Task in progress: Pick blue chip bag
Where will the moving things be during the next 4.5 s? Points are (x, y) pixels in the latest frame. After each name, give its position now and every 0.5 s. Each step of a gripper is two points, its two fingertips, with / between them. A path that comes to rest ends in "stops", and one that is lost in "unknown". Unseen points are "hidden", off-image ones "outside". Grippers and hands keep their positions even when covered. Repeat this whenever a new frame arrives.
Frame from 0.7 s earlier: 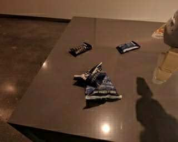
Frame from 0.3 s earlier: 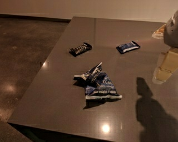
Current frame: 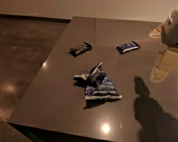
blue chip bag: (97, 83) (97, 83) (97, 83) (97, 83) (97, 84) (98, 83) (100, 80) (104, 68) (109, 57) (112, 49)
robot gripper: (151, 35)/(155, 81) (130, 41)/(136, 84) (113, 48)/(121, 91) (99, 57)/(109, 99) (92, 66)/(102, 101) (91, 71)/(98, 95) (94, 73)/(97, 81) (99, 60)/(102, 66) (105, 47)/(107, 51) (108, 38)/(111, 42)

